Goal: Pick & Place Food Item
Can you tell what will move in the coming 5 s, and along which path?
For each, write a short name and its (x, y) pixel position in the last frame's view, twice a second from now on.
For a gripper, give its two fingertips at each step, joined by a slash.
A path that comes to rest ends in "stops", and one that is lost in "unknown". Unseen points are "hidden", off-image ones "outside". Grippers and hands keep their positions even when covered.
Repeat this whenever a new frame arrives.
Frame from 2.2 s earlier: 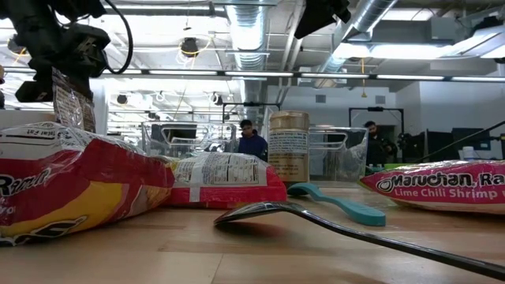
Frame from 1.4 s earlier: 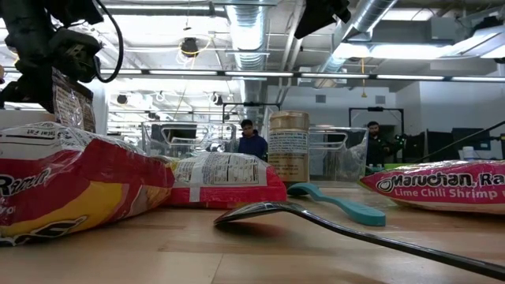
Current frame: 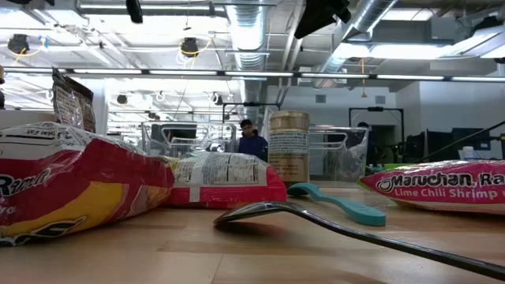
robot's right gripper: (296, 37)/(296, 37) (296, 37)/(296, 37) (301, 39)/(301, 39) (343, 54)/(343, 54) (351, 47)/(351, 47) (355, 38)/(356, 38) (371, 72)/(371, 72) (418, 105)/(418, 105) (429, 139)/(429, 139) (429, 168)/(429, 168) (424, 169)/(424, 169)

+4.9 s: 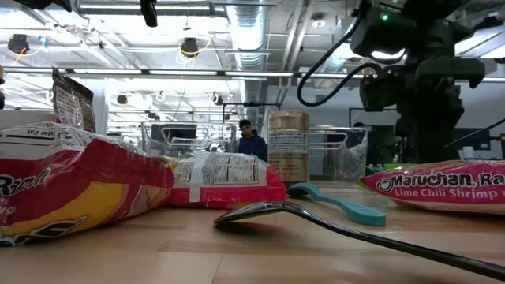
robot's right gripper: (423, 171)/(423, 171) (416, 164)/(416, 164) (416, 164)/(415, 164) (420, 161)/(412, 167) (417, 151)/(403, 164) (419, 164)/(407, 176) (419, 164)/(407, 176) (421, 164)/(408, 176) (414, 168)/(403, 178) (423, 171)/(409, 180) (428, 171)/(413, 180)

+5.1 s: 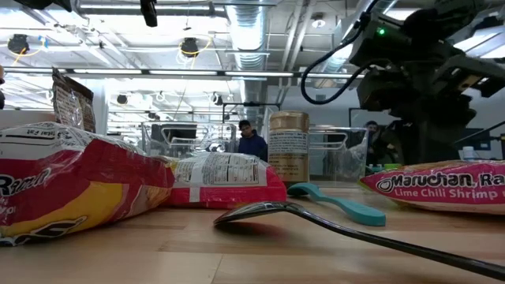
pink lime chili shrimp ramen packet: (450, 186) (450, 186) (451, 183) (454, 184) (452, 179) (442, 164) (399, 131) (347, 73) (323, 39) (311, 22) (313, 39)
robot's right gripper: (422, 172)/(406, 180) (428, 172)/(409, 180) (427, 195)/(415, 200) (416, 191)/(415, 191) (405, 176)/(405, 176) (390, 128)/(390, 128) (378, 71)/(378, 71) (355, 4)/(355, 4) outside outside (322, 5)/(322, 5)

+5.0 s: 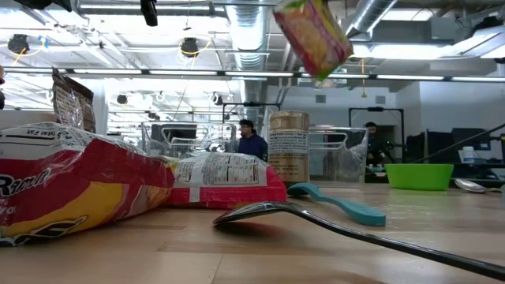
pink lime chili shrimp ramen packet: (313, 36) (308, 84) (314, 107) (320, 129) (321, 134) (312, 132) (305, 135) (303, 145) (305, 150) (306, 150) (304, 146)
robot's right gripper: (322, 2)/(322, 2) (313, 55)/(313, 55) (311, 96)/(311, 96) (320, 102)/(320, 102) (324, 103)/(324, 103) (315, 101)/(315, 101) (306, 101)/(306, 101) (306, 117)/(306, 117) (302, 116)/(302, 116) (310, 119)/(310, 119) (306, 112)/(306, 112)

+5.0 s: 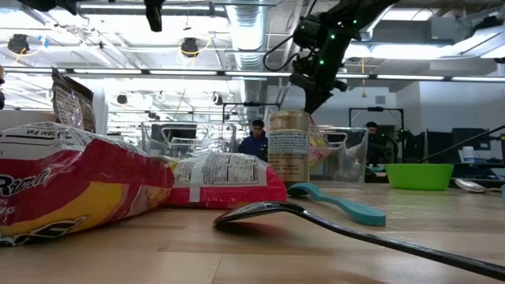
pink lime chili shrimp ramen packet: (304, 146) (311, 150) (316, 153) stops
robot's right gripper: (306, 112)/(306, 112) (314, 124)/(314, 124) (324, 130)/(324, 130) (326, 130)/(331, 128) (327, 122)/(334, 119) (339, 85)/(345, 85) (362, 44)/(364, 50) (411, 27)/(412, 33) (479, 61)/(481, 64) outside outside

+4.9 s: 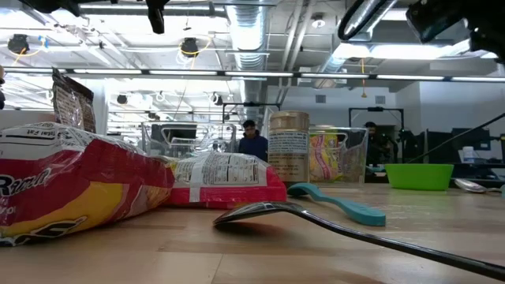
blue food packet: (503, 192) (503, 192) (503, 192) (503, 192) (503, 192) (503, 192) (503, 192) (503, 192) (503, 192) hidden (498, 93)

